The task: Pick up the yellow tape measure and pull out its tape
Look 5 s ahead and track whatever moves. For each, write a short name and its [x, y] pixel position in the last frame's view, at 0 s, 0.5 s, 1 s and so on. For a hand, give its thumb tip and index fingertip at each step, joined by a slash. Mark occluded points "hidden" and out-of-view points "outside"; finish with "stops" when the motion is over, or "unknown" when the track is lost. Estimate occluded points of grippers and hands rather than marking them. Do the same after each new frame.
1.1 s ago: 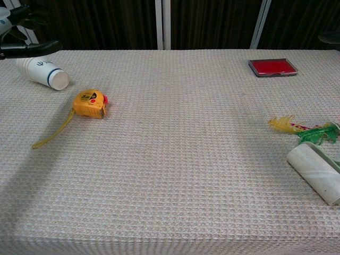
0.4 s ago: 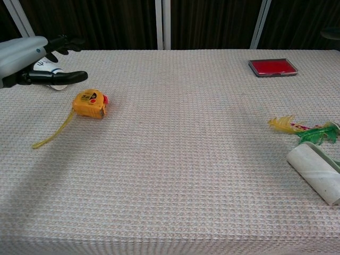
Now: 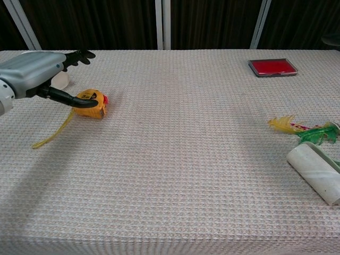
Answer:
yellow tape measure: [90, 104] [90, 104] [90, 104] [90, 104] [90, 104] [93, 98] [102, 82] [140, 55] [161, 43] [163, 39] [163, 37]
left robot hand: [98, 103]/[95, 56] [78, 120]/[97, 71] [79, 113]/[100, 76] [81, 115]/[102, 84] [82, 115]/[102, 89] [86, 110]/[102, 85] [98, 97]/[107, 69] [139, 71]/[135, 45] [162, 58]/[154, 38] [165, 53]/[156, 36] [166, 51]/[156, 34]
right robot hand: [322, 39]/[339, 8] [324, 41]/[339, 11] [319, 45]/[339, 13] [324, 52]/[339, 17] [324, 54]/[339, 19] [318, 56]/[333, 16] [307, 61]/[316, 8] [235, 45]/[248, 0] [188, 35]/[194, 8] [177, 30]/[180, 16] [175, 27]/[177, 19]

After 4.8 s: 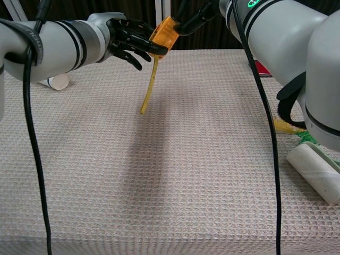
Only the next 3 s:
yellow tape measure: [164, 37] [162, 37] [165, 39] [164, 38] [152, 44] [128, 58] [102, 75]
left robot hand: [167, 51]/[157, 34] [165, 51]/[156, 34] [168, 53]/[158, 36] [167, 52]/[157, 37] [152, 58]/[144, 41] [126, 70]/[122, 52] [99, 87]/[97, 67]
right robot hand: [174, 28]/[176, 19] [176, 26]/[178, 20] [171, 24]/[174, 19] [171, 23]/[174, 18] [180, 10]/[183, 5] outside outside

